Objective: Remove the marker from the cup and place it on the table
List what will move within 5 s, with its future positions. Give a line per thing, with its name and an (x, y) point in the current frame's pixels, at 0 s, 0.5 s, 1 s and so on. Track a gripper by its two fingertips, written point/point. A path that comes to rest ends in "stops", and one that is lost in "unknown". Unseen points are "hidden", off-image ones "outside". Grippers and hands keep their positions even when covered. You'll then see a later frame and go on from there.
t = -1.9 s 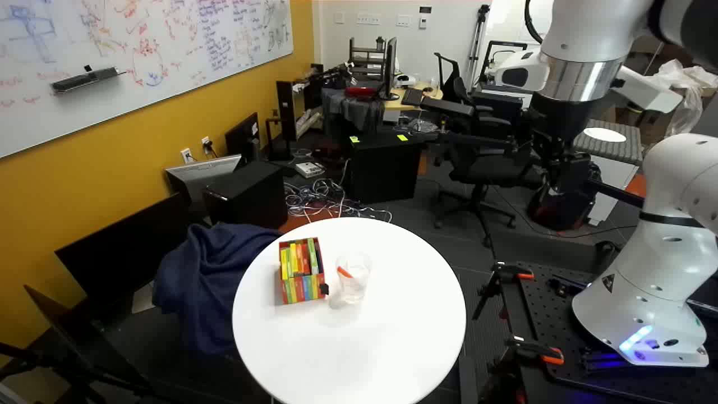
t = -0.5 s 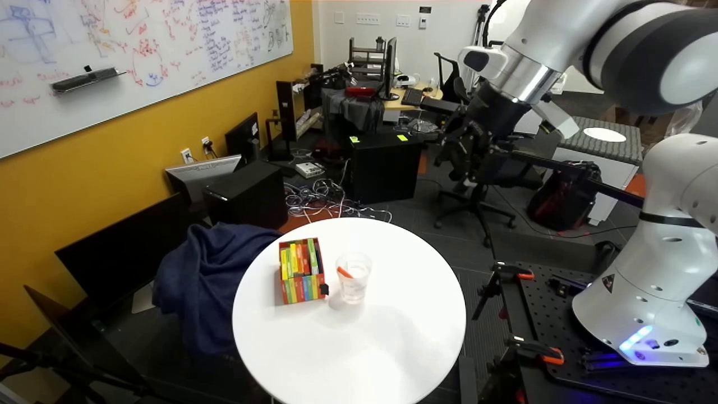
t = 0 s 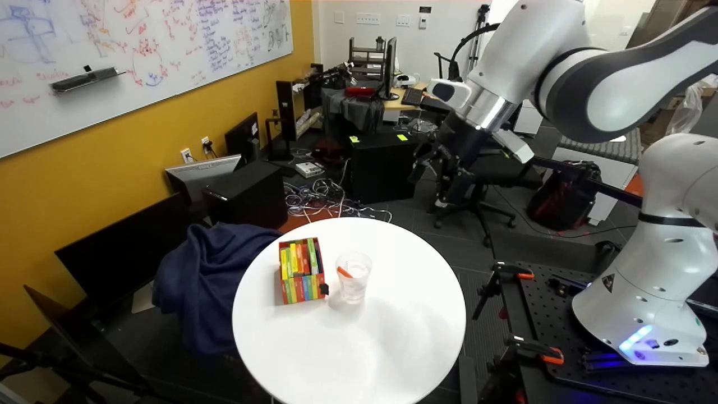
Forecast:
gripper: (410, 182)/(427, 211) (399, 212)/(417, 242) (389, 224)/(406, 254) (378, 228)/(396, 259) (373, 230)/(389, 260) (370, 225)/(384, 255) (363, 224)/(375, 253) (353, 236)/(364, 263) (350, 247)/(359, 271) (345, 255)/(351, 273) (342, 252)/(349, 273)

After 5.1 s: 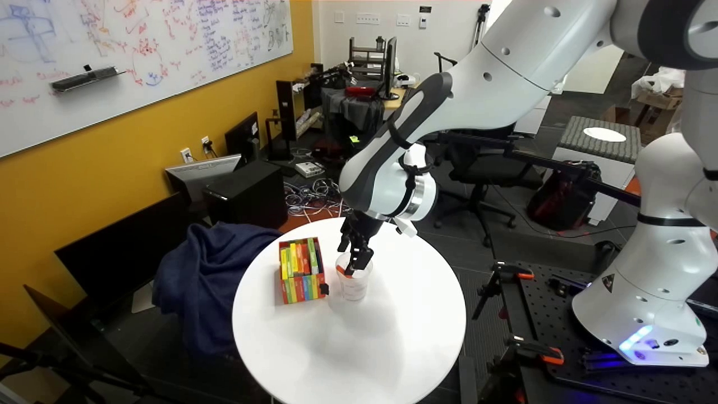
gripper: (342, 251)/(349, 272) (342, 246)/(347, 267) (344, 245)/(349, 264) (351, 252)/(355, 267) (352, 254)/(357, 269) (353, 257)/(358, 271) (349, 259)/(353, 274) (341, 260)/(345, 274) (340, 268)/(341, 273) (340, 268)/(341, 273) (342, 261)/(342, 266)

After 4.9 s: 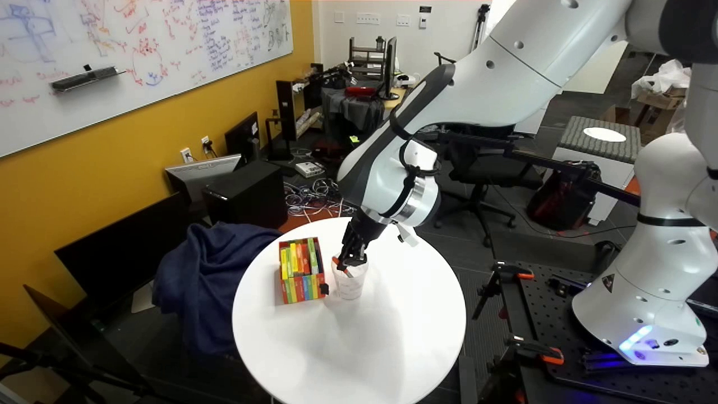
gray marker with orange cap: (347, 273) (348, 261) (350, 242) (358, 215) (365, 221) (371, 229) (372, 237) (375, 240) (379, 241) (380, 244) (370, 273)
gripper: (341, 263)/(342, 268) (343, 253)/(343, 258) (347, 233)/(347, 237) (358, 205)/(357, 209) (365, 213)/(364, 217) (369, 219)/(368, 222) (368, 227)/(367, 229) (370, 227)/(369, 230) (372, 231)/(371, 233) stops

